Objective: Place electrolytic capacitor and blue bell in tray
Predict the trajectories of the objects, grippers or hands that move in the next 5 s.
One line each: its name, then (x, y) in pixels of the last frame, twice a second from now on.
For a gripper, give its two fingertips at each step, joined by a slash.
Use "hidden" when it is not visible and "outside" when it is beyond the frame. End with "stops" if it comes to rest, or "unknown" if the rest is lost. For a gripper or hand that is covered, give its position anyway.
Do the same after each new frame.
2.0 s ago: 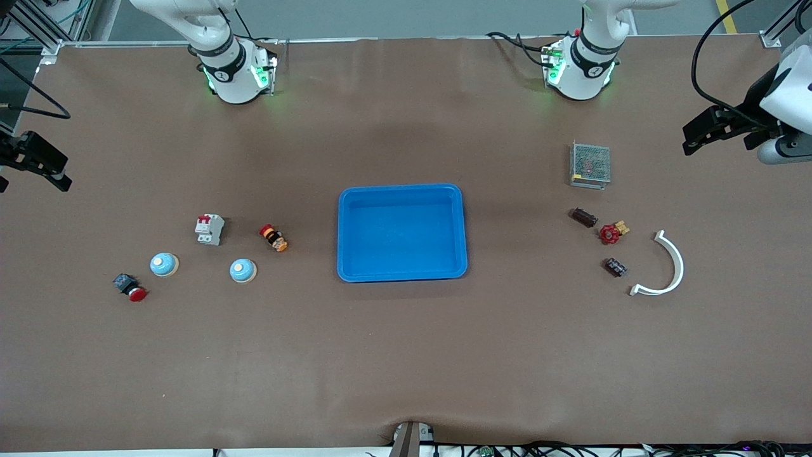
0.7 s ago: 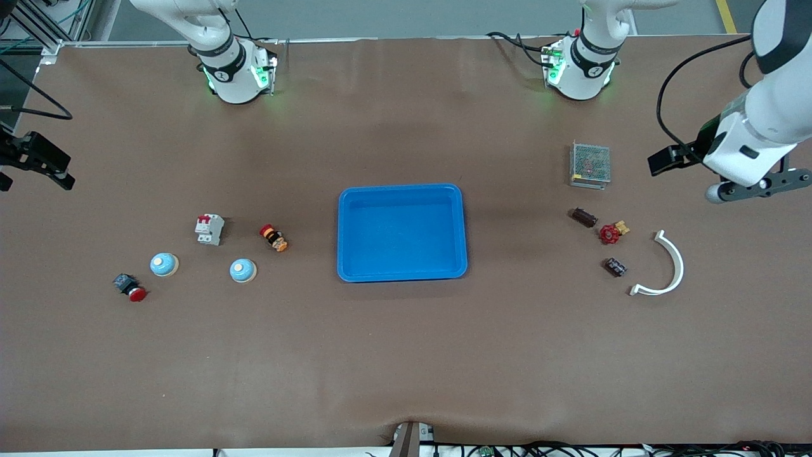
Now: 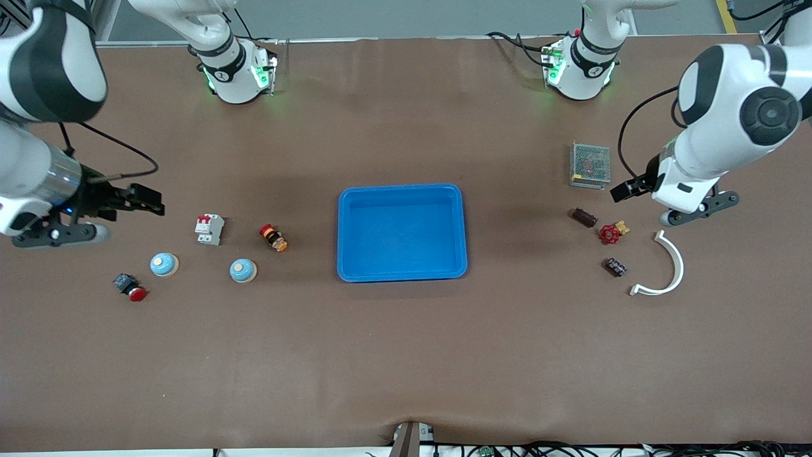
dark brown electrolytic capacitor: (584, 217) (584, 217) (584, 217) (584, 217) (584, 217) (584, 217) (576, 219) (538, 224) (491, 218) (466, 222) (443, 217)
robot's left gripper: (618, 197)/(656, 183) (600, 202)/(632, 186) (599, 209)/(625, 188) (593, 218)/(610, 198) (586, 222)/(599, 206) (584, 220)/(591, 210) (577, 222)/(583, 215) (537, 231)/(543, 222) (490, 225)/(495, 216) (465, 228)/(470, 220) (441, 221)/(445, 212)
robot's right gripper: (118, 216)/(162, 211) (161, 243)/(200, 238) (189, 247)/(226, 241) (209, 252)/(244, 246) (216, 258)/(250, 253) (221, 264)/(254, 259) (226, 269)/(258, 264) (226, 271)/(258, 267) (227, 272)/(258, 268) (233, 273)/(254, 270) (233, 266)/(256, 263)

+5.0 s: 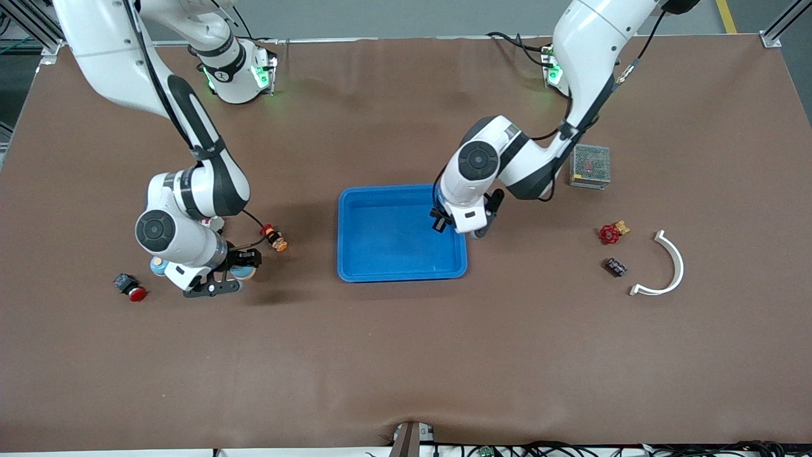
blue bell: (241, 268) (296, 243) (345, 228) (370, 221) (375, 216) stops
black electrolytic capacitor: (615, 267) (615, 267) (615, 267) (615, 267) hidden (615, 267) (615, 267) (615, 267) (606, 277) (570, 280) (529, 280)
robot's left gripper: (441, 221)/(445, 212) (440, 223)/(445, 211) (445, 251)/(456, 221) (502, 283)/(514, 252) (561, 292)/(577, 261) (597, 289)/(615, 261) (610, 282)/(628, 256) (610, 274)/(619, 261) (603, 281)/(610, 271) (571, 294)/(576, 283) (527, 289)/(531, 277)
robot's right gripper: (233, 266)/(256, 263) (285, 236)/(309, 238) (339, 218)/(362, 223) (360, 217)/(381, 221) (364, 211)/(385, 214) (367, 212)/(387, 215) (362, 212)/(392, 216) (347, 200)/(381, 206) (272, 195)/(313, 194) (199, 211)/(243, 201) (135, 232)/(177, 214)

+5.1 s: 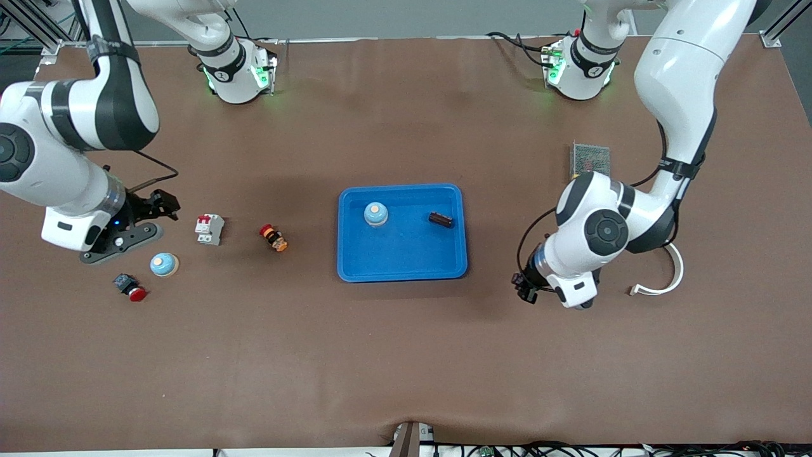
black electrolytic capacitor: (523, 281) (477, 267) (458, 260) (449, 256) (440, 252) stops
robot's left gripper: (521, 288)/(524, 276) (471, 275)/(474, 262) (448, 261)/(450, 249) (440, 255)/(440, 243) (442, 261)/(444, 238) (456, 278)/(469, 247) (507, 284)/(531, 255) (577, 269)/(612, 246) (631, 243)/(676, 224) (686, 184)/(740, 172) (693, 150)/(751, 144)
robot's right gripper: (132, 236)/(173, 217) (114, 255)/(152, 234) (125, 269)/(159, 248) (130, 274)/(162, 254) (139, 277)/(170, 257) (141, 278)/(172, 258) (143, 277)/(173, 258) (149, 277)/(178, 257) (152, 276)/(179, 257) (160, 276)/(180, 262) (161, 276)/(181, 261)

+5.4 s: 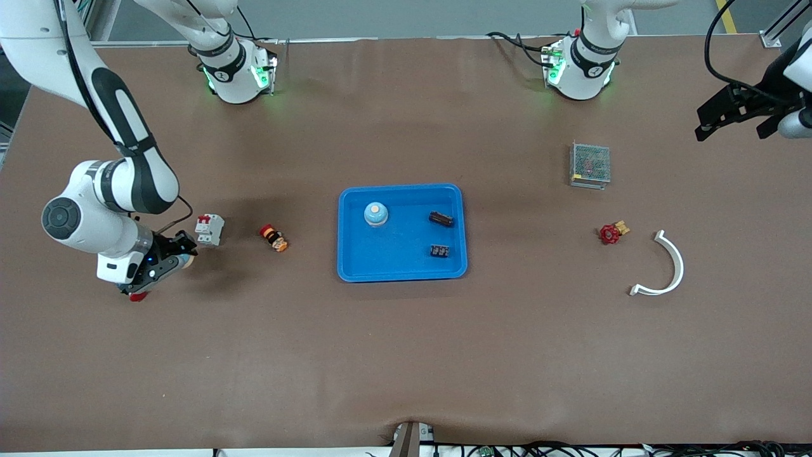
blue bell: (180, 259) (258, 239) (334, 220) (362, 237) (372, 245) stops
robot's right gripper: (172, 267)/(193, 253) (233, 246)/(258, 239) (324, 216)/(350, 217) (355, 234)/(380, 237) (359, 246)/(383, 249) (363, 247)/(386, 249) (365, 248)/(388, 250) (365, 250)/(388, 252) (360, 250)/(392, 253) (346, 201)/(384, 205) (218, 124)/(269, 120)

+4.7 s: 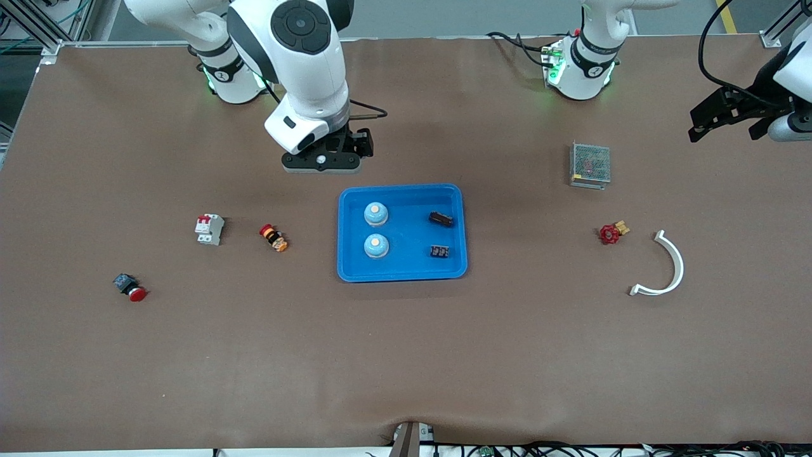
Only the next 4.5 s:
robot's right gripper: (318, 166)/(361, 166) (114, 91)/(172, 85) (28, 124)/(84, 118) (47, 149)/(99, 144) (24, 142)/(77, 140) (6, 133)/(61, 133) (7, 132)/(63, 131) (3, 137)/(59, 137) (12, 140)/(69, 138) (12, 141)/(69, 138)

